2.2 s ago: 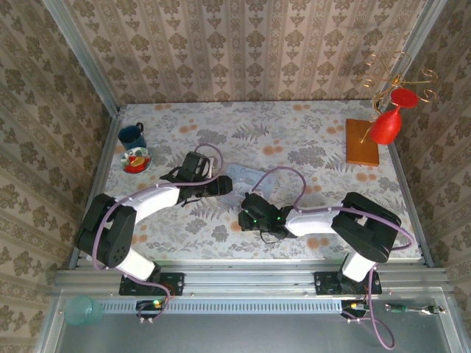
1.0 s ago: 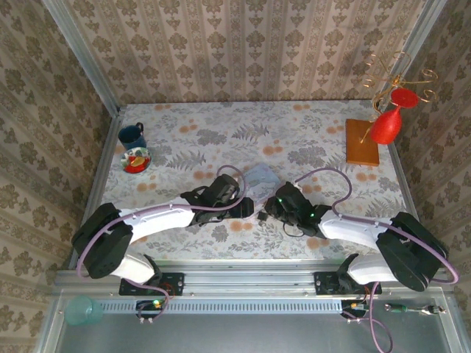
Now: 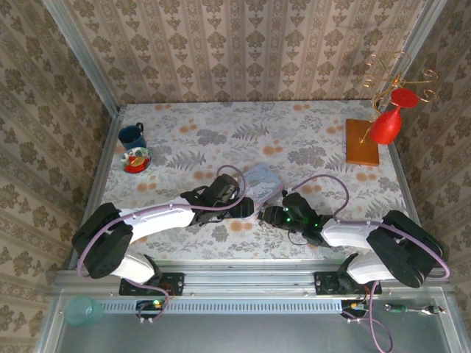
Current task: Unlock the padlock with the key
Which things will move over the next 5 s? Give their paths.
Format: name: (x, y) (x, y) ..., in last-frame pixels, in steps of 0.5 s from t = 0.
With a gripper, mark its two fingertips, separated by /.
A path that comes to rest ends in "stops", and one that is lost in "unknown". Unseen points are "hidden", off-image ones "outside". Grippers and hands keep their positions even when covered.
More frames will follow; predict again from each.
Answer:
light blue tin box: (257, 190) (255, 190) (255, 189) (256, 189) (257, 189) (259, 188) (260, 187) (264, 186) (267, 187) stops
small black padlock: (261, 215) (259, 214) (260, 214) (262, 214) (265, 213) (267, 210) (270, 207) (274, 206) (278, 206) (281, 204) (286, 212)
robot's right gripper: (265, 214)/(272, 215) (258, 214)/(261, 215) (260, 215)/(264, 216) (262, 216)/(265, 217) (266, 216)/(268, 216) (270, 210)/(271, 211) (272, 206)/(273, 207) (275, 205)/(276, 206) (279, 206)/(280, 208) (283, 203)/(284, 204) (288, 210)/(289, 211)

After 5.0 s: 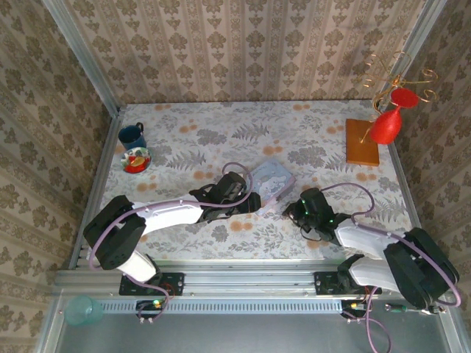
light blue tin box: (269, 185) (266, 176) (262, 169) stops
small black padlock: (286, 212) (296, 220) (295, 224) (297, 226) stops
robot's left gripper: (244, 203)/(257, 202) (237, 191)/(251, 189) (228, 174)/(243, 175) (194, 177)/(212, 177) (169, 183)/(192, 179) (151, 179)/(177, 174) (131, 187)/(159, 181) (138, 183)/(164, 181) (142, 173)/(168, 173) (139, 168)/(165, 166) (139, 168)/(165, 167)
robot's right gripper: (288, 210)/(289, 212) (295, 219)/(296, 220) (293, 226)/(295, 226) (297, 226)/(299, 227) (294, 224)/(309, 228) (301, 201)/(328, 207) (312, 190)/(342, 189) (318, 192)/(347, 190) (317, 178)/(344, 177) (311, 168)/(336, 165) (312, 162)/(337, 161)

